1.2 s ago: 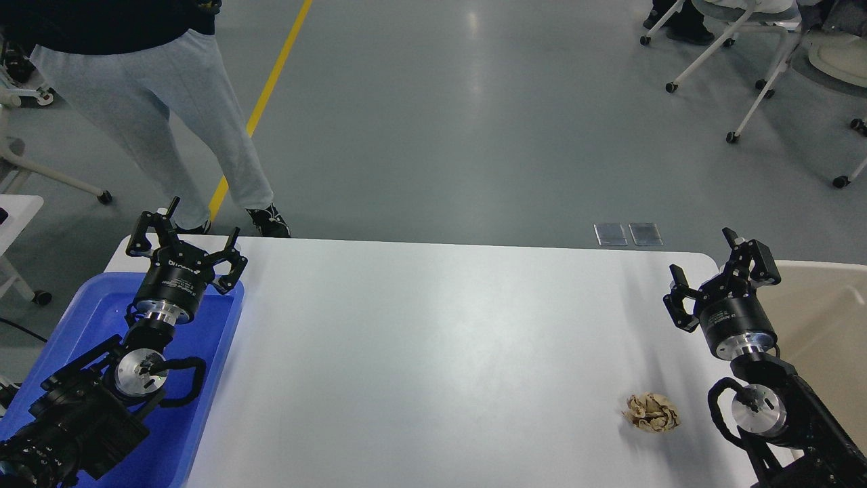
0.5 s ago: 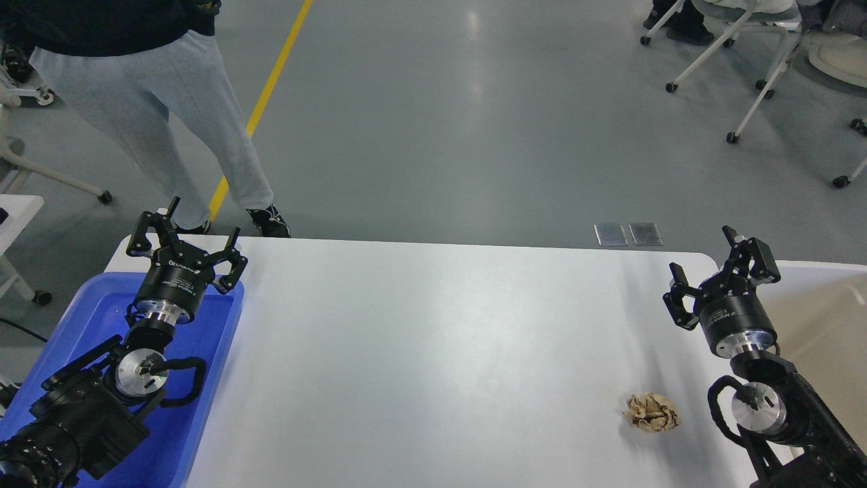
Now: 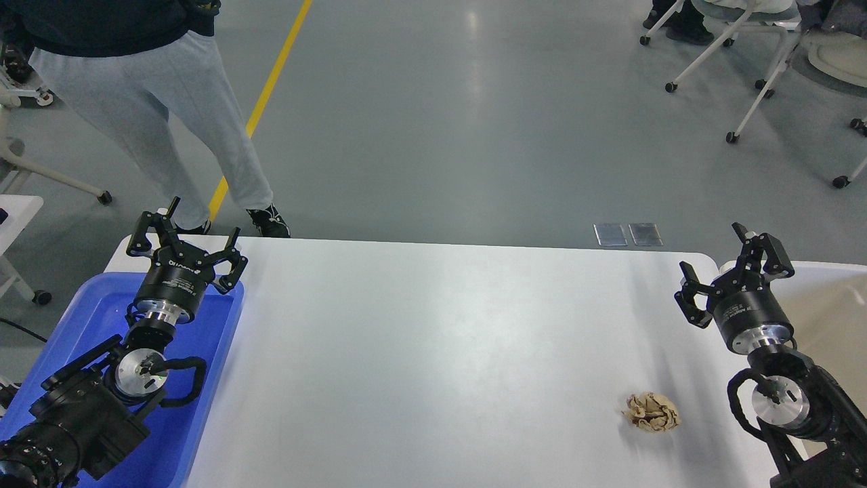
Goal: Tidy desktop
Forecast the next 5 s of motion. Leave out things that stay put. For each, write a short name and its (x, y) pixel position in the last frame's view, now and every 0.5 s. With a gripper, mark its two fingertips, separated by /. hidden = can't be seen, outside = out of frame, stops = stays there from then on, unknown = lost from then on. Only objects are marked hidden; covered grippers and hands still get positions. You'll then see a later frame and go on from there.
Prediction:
crumpled brown paper ball: (652, 412) (652, 412) (652, 412) (652, 412) (652, 412) (652, 412) (652, 412) (652, 412) (650, 412) (648, 403) (661, 371)
robot's right gripper: (739, 214)/(689, 249) (718, 201)/(683, 247) (656, 239)/(664, 281) (613, 336)/(655, 338) (624, 377)/(667, 360) (613, 394)/(655, 375) (610, 398)/(651, 379) (611, 401)/(650, 382) (622, 399)/(630, 395) (625, 391)/(625, 391) (633, 359)/(633, 359)

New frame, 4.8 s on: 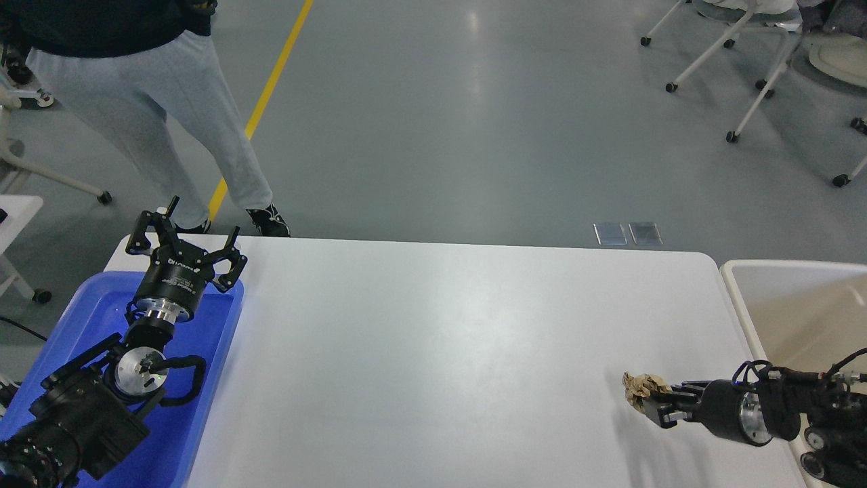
crumpled brown paper ball: (646, 392) (684, 341) (737, 263) (798, 248) (836, 282) (849, 338) (860, 365) (862, 364) (854, 349) hidden hidden
robot's right gripper: (623, 378)/(623, 378) (665, 316)/(665, 316) (699, 239)/(699, 239) (774, 226)/(774, 226) (828, 256)/(828, 256) (840, 324)/(840, 324) (865, 356)/(865, 356) outside outside/(864, 363) outside outside/(857, 311)

